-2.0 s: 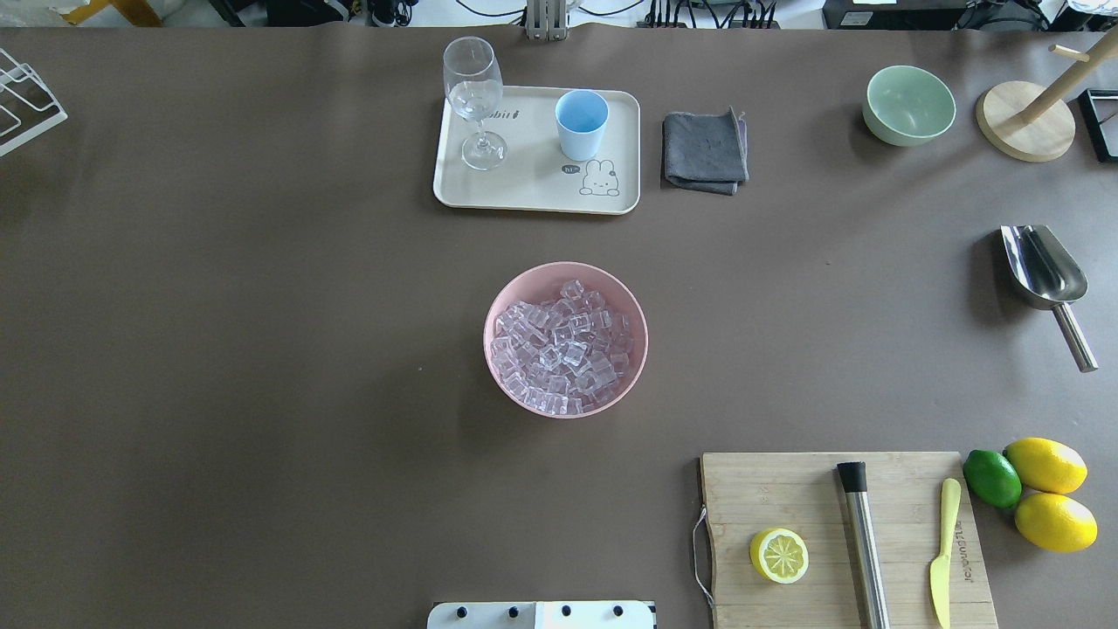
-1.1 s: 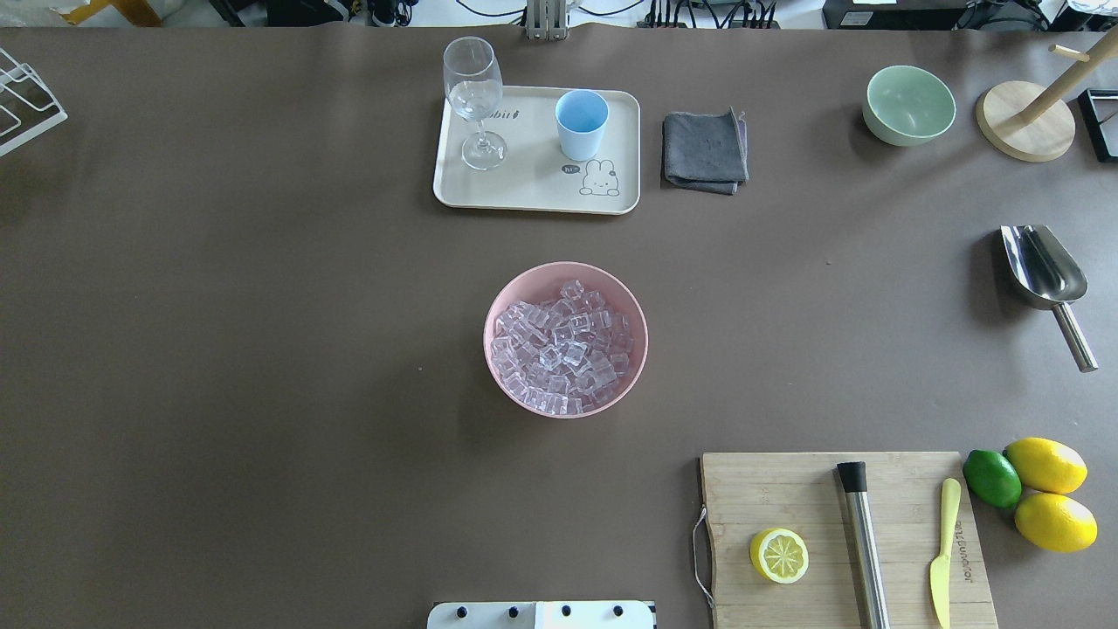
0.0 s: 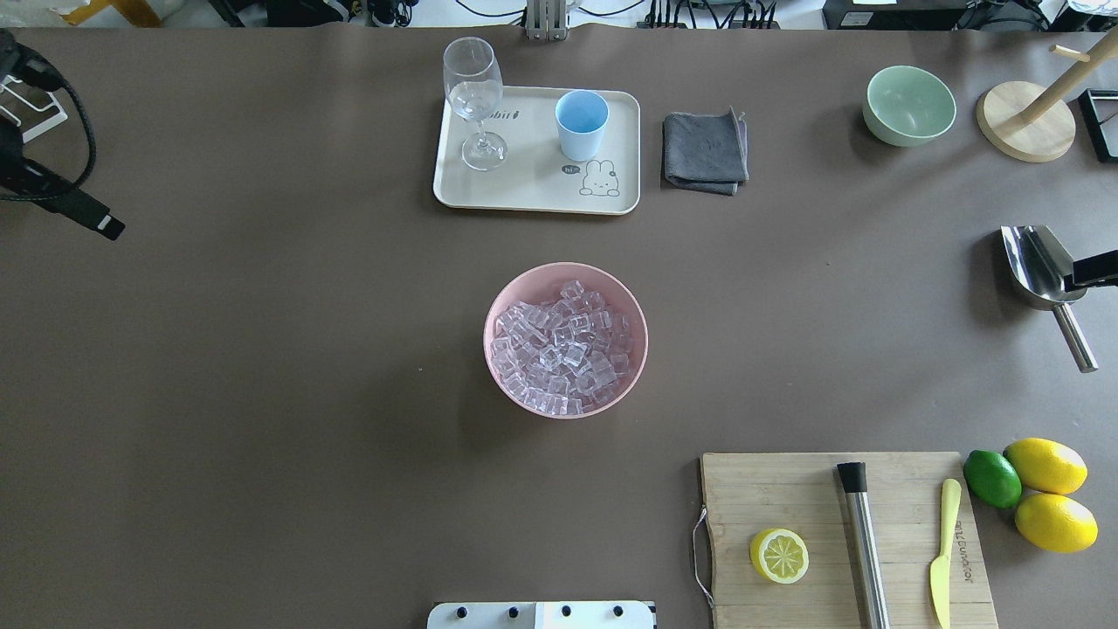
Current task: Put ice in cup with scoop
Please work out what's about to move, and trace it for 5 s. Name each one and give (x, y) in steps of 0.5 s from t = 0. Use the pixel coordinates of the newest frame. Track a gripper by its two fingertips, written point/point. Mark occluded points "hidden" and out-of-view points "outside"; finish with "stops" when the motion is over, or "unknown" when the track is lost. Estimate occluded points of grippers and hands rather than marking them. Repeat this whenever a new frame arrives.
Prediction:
metal scoop: (1046, 283) (1046, 283) (1046, 283) (1051, 275) (1060, 250) (1071, 203) (1031, 196) (928, 228) (831, 271) (769, 295) (678, 307)
robot's left gripper: (64, 205)/(114, 232) (239, 253)/(269, 299) (338, 308)/(356, 365) (379, 330)/(383, 393) (413, 344)/(413, 407) (455, 354)/(454, 418) (474, 352)/(474, 416) (486, 348)/(486, 412) (492, 346)/(493, 410) stops
robot's right gripper: (1068, 284)/outside (1042, 318)/(1106, 321) (1036, 335)/(1086, 335) (1054, 350)/(1068, 350) (1069, 331)/(1084, 330) outside outside (1026, 258)/(1031, 242) (930, 302)/(933, 284) (856, 311)/(859, 292) (761, 310)/(763, 291)

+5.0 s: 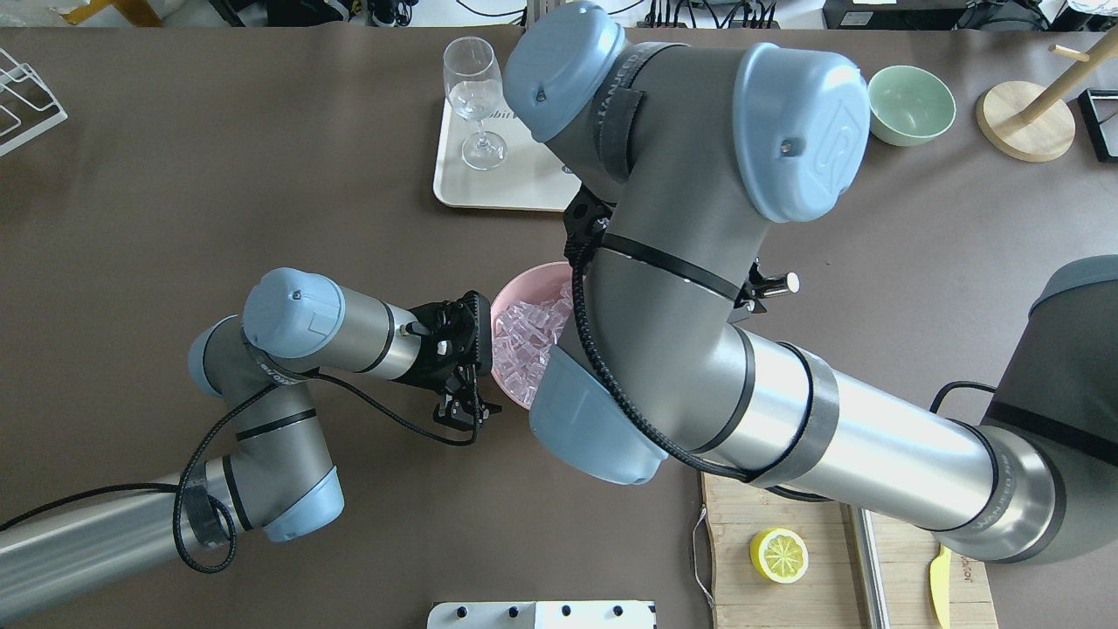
metal scoop: (673, 308) (631, 321) (619, 332) (615, 341) (610, 343) (606, 335) (603, 321) (604, 308) (620, 302) (646, 268) (682, 204)
pink bowl of ice: (566, 341) (566, 341) (566, 341) (566, 341) (566, 335) (567, 327) (568, 320) (566, 309) stops
clear ice cube: (522, 316) hidden hidden (512, 308) (506, 295) (497, 280) (502, 275) (461, 291) hidden hidden hidden
small cluster of clear ice cubes: (562, 344) hidden hidden hidden (556, 337) (550, 322) (553, 306) (557, 289) (568, 275) (596, 236) (640, 173)
robot's right gripper: (757, 310)/(759, 291) (720, 329)/(721, 311) (692, 344)/(693, 326) (682, 346)/(683, 329) (689, 351)/(692, 334) (682, 351)/(686, 335) (686, 353)/(691, 337) (679, 350)/(685, 335) (693, 354)/(701, 340) (693, 351)/(704, 338) (724, 279)/(737, 270)

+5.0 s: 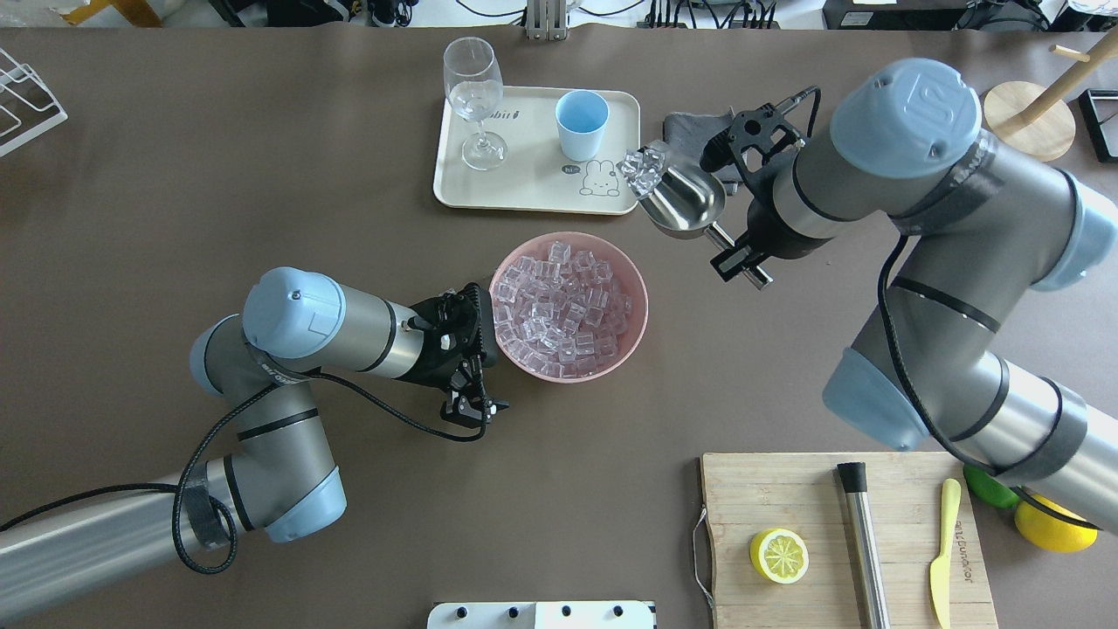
metal scoop: (685, 199) (665, 138) (648, 108) (639, 97) (661, 106) (746, 137) (889, 162) (993, 207) (1040, 256) (1046, 281) (1041, 299)
small cluster of clear ice cubes: (643, 168) (625, 118) (610, 95) (584, 112) stops
robot's left gripper: (496, 341)/(502, 404) (485, 344)/(486, 408) (477, 343)/(478, 408) (447, 332)/(444, 399) (422, 312)/(422, 379) (384, 297)/(411, 354) (273, 241)/(320, 280) (125, 202)/(185, 231) outside/(44, 206) outside outside
robot's right gripper: (726, 274)/(738, 265) (707, 198)/(720, 189) (690, 148)/(702, 139) (696, 141)/(707, 131) (707, 143)/(718, 133) (803, 174)/(815, 164) (918, 226)/(934, 222) (1015, 276)/(1033, 275) (1061, 323)/(1077, 322) (1071, 339)/(1088, 338) (1069, 341)/outside

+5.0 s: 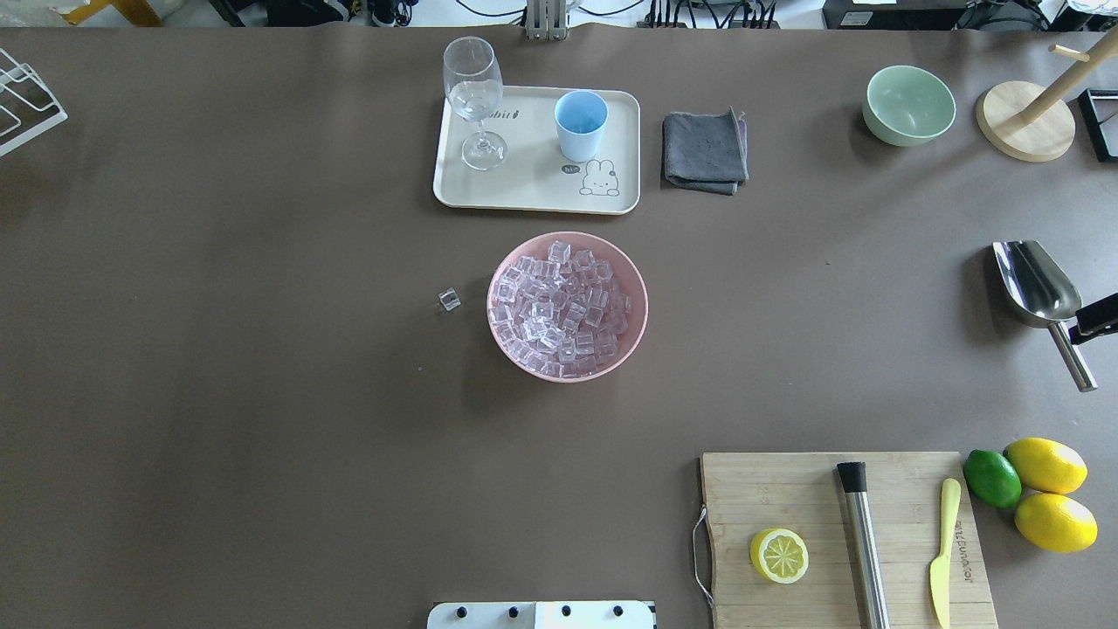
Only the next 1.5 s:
robot's right gripper: (1070, 340)/outside outside outside outside

